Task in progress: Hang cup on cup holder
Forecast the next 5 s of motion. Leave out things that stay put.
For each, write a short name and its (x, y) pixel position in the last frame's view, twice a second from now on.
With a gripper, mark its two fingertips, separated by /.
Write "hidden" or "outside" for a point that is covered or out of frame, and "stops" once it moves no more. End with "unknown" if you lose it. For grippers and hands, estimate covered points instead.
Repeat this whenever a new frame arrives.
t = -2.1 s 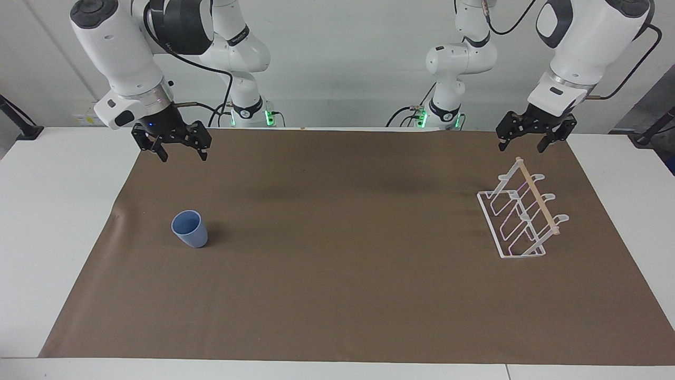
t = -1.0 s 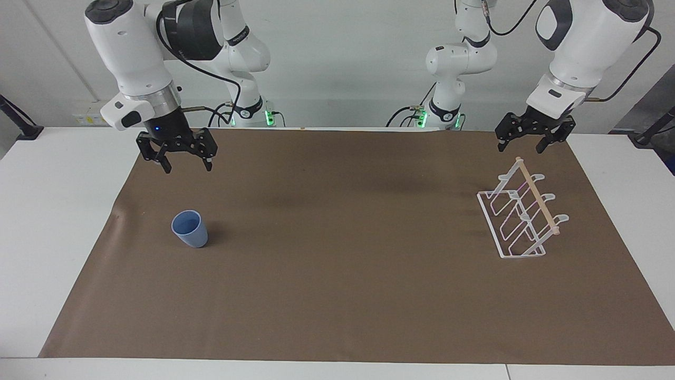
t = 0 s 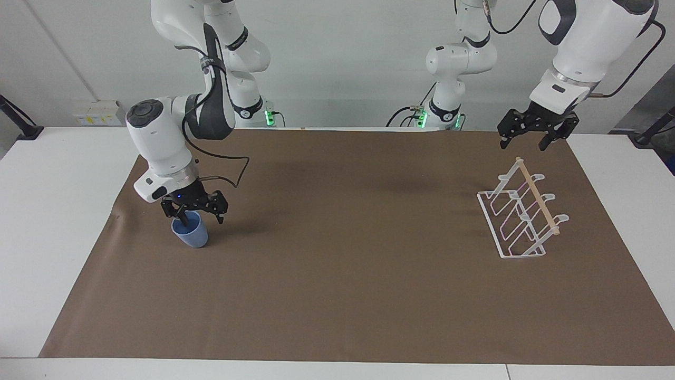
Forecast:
blue plastic cup: (190, 229) (190, 229) (190, 229) (194, 230) (199, 225) (201, 196) (243, 173) (305, 149) (366, 127) (381, 120) (385, 117)
robot's left gripper: (505, 146)/(542, 147) (505, 146)/(541, 146) (508, 147)/(544, 148) (508, 145)/(544, 146) (498, 140)/(534, 141) (480, 138)/(508, 136) (452, 128)/(466, 120) (444, 138)/(442, 118) (429, 155)/(417, 130) (418, 150)/(408, 126) (423, 144)/(417, 118)
robot's right gripper: (188, 224)/(221, 222) (193, 223)/(223, 221) (203, 225)/(214, 225) (205, 224)/(207, 224) (211, 221)/(212, 221) (209, 192)/(211, 191) (249, 158)/(251, 157) (313, 132)/(315, 131) (369, 112)/(371, 110) (388, 103)/(390, 102) (391, 101)/(392, 100)

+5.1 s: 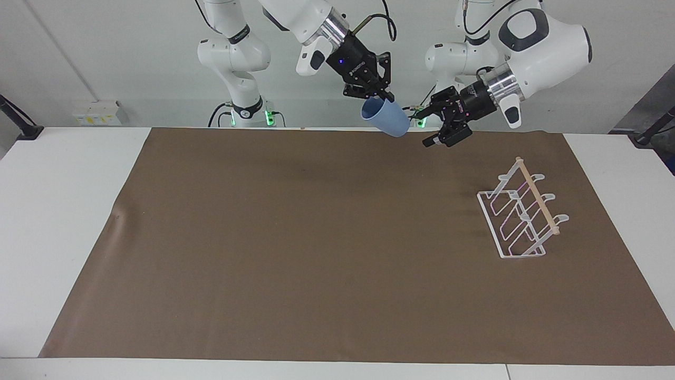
blue plastic cup: (386, 116) (386, 116) (386, 116) (386, 116) (386, 116) (393, 119) (414, 136) (450, 151) (480, 162) (498, 168) (517, 170)
robot's left gripper: (425, 144)/(419, 118) (409, 140)/(404, 114) (393, 135)/(391, 109) (393, 135)/(390, 111) (393, 135)/(390, 115) (401, 140)/(398, 120) (426, 154)/(424, 135) (462, 165)/(462, 148) (492, 177)/(495, 159) (508, 180)/(515, 160) (527, 181)/(537, 159)
robot's right gripper: (391, 101)/(392, 100) (391, 101)/(392, 100) (391, 101)/(392, 100) (391, 101)/(392, 100) (391, 101)/(392, 100) (384, 105)/(399, 95) (367, 112)/(399, 90) (329, 140)/(357, 115) (283, 156)/(308, 135) (215, 163)/(248, 145) (197, 155)/(234, 150)

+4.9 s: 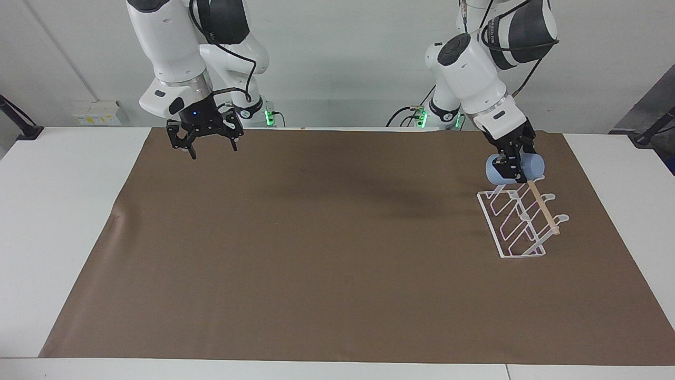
blue plastic cup: (515, 169) (536, 181) (546, 197) (542, 203) (538, 207) (538, 208) (530, 215) (514, 230) stops
robot's left gripper: (525, 181)/(535, 159) (544, 194)/(556, 170) (556, 210)/(568, 187) (552, 215)/(562, 193) (548, 218)/(557, 195) (549, 219)/(558, 198) (547, 220)/(554, 199) (542, 223)/(553, 196) (529, 227)/(538, 200) (508, 220)/(522, 196) (500, 196)/(525, 179)
robot's right gripper: (196, 156)/(234, 149) (194, 151)/(231, 150) (191, 144)/(227, 144) (188, 143)/(224, 144) (180, 142)/(215, 143) (176, 142)/(211, 144) (180, 143)/(214, 144) (178, 143)/(213, 144) (176, 140)/(210, 142) stops

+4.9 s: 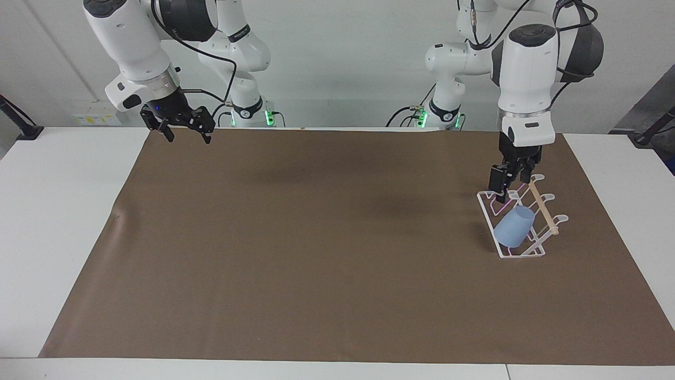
robot's left gripper: (503, 200)/(526, 182) (494, 185)/(523, 174) (508, 162)/(544, 157) (508, 150)/(544, 147) (504, 150)/(540, 149) (510, 140)/(547, 141) (507, 144)/(543, 145) (507, 144)/(543, 145) (507, 143)/(542, 144) (508, 143)/(544, 144) (506, 135)/(541, 137)

